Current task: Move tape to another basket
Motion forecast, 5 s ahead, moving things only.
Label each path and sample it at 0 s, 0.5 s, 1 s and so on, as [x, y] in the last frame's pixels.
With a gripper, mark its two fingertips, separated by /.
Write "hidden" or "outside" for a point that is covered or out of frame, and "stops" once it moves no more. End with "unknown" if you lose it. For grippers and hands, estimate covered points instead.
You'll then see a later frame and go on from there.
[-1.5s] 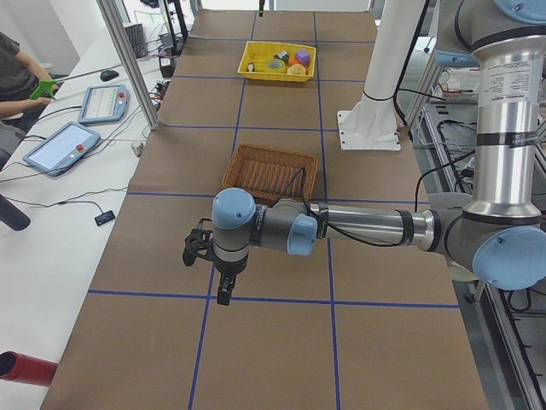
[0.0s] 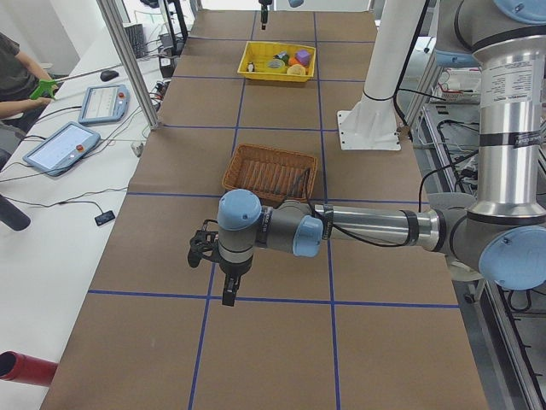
yellow tape roll: [276, 66] [276, 66] [276, 66] [276, 66] [276, 66] [276, 66] [273, 63] [267, 59] [261, 54] [261, 50] [268, 48]
robot's left gripper: [230, 301]/[237, 271] [228, 299]/[236, 269] [227, 298]/[235, 268] [226, 297]/[234, 268] [225, 296]/[233, 266] [224, 293]/[232, 263] [223, 289]/[230, 259] [221, 276]/[227, 246] [217, 232]/[221, 203] [219, 182]/[219, 152] [228, 137]/[229, 110]
robot's right gripper: [264, 29]/[263, 22] [268, 42]/[267, 36] [273, 57]/[271, 50] [274, 64]/[269, 57] [273, 66]/[268, 59] [271, 65]/[270, 63] [269, 59]/[268, 58] [265, 51]/[264, 50] [258, 52]/[258, 52] [263, 50]/[262, 51] [269, 50]/[268, 51]

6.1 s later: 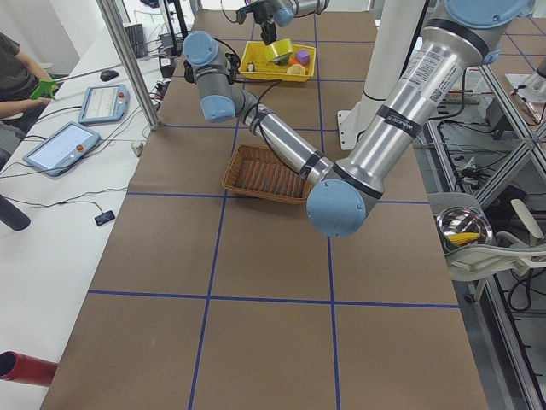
yellow tape roll: [279, 50] [279, 49] [280, 48] [278, 47] [274, 46] [274, 46] [275, 44] [275, 41] stops
robot's left gripper: [232, 102]/[238, 76] [224, 113]/[233, 90] [246, 95]/[246, 70] [257, 80]/[251, 57] [265, 66]/[256, 43] [268, 55]/[258, 31] [271, 49]/[260, 26] [270, 45]/[260, 22] [273, 44]/[263, 21] [275, 38]/[267, 16] [275, 37]/[269, 17]

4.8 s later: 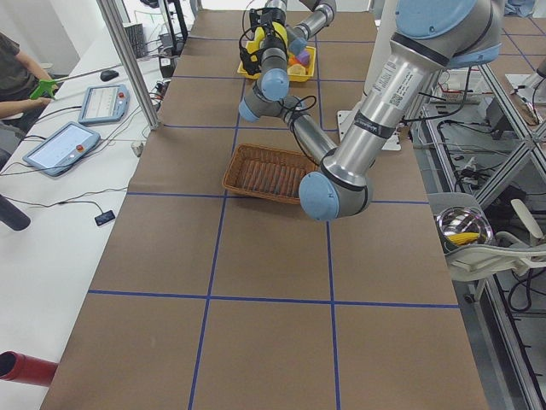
yellow tape roll: [271, 39] [274, 39] [276, 37] [278, 36] [280, 35] [267, 38] [259, 57] [253, 80] [255, 105] [273, 132] [271, 147]
robot's left gripper: [275, 37]/[268, 17] [276, 38]/[270, 18] [276, 31]/[273, 21] [277, 27]/[275, 20] [277, 26]/[275, 20] [269, 28]/[267, 22] [249, 47]/[248, 40] [243, 72]/[242, 65] [257, 103]/[255, 98] [268, 125]/[265, 121] [265, 146]/[264, 142]
robot's right gripper: [271, 50]/[272, 55] [274, 50]/[275, 55] [275, 50]/[275, 54] [275, 47]/[275, 53] [274, 35]/[276, 56] [267, 28]/[269, 47] [262, 20]/[261, 38] [258, 21]/[257, 36] [258, 28]/[257, 39] [259, 29]/[260, 38] [259, 33]/[261, 41]

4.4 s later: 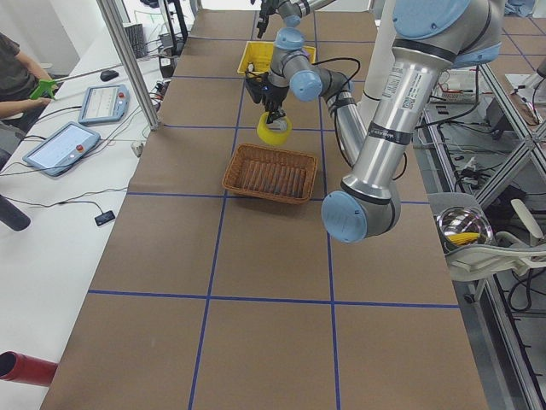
yellow tape roll: [274, 129] [272, 144] [269, 159] [269, 167] [269, 171] [269, 173] stops
robot's left gripper: [269, 122]/[267, 118] [265, 143]/[263, 139] [267, 156]/[266, 152] [267, 164]/[266, 160] [267, 168]/[265, 164] [267, 173]/[264, 165] [267, 167]/[261, 152] [247, 167]/[243, 149] [208, 205]/[214, 186] [194, 251]/[206, 228] [207, 269]/[217, 242]
robot's right gripper: [259, 29]/[259, 38] [259, 33]/[261, 40] [260, 34]/[262, 42] [259, 34]/[261, 41] [257, 30]/[258, 37] [253, 27]/[254, 31] [250, 21]/[251, 23] [247, 15]/[247, 12] [251, 11]/[249, 4] [255, 6]/outside [260, 4]/outside

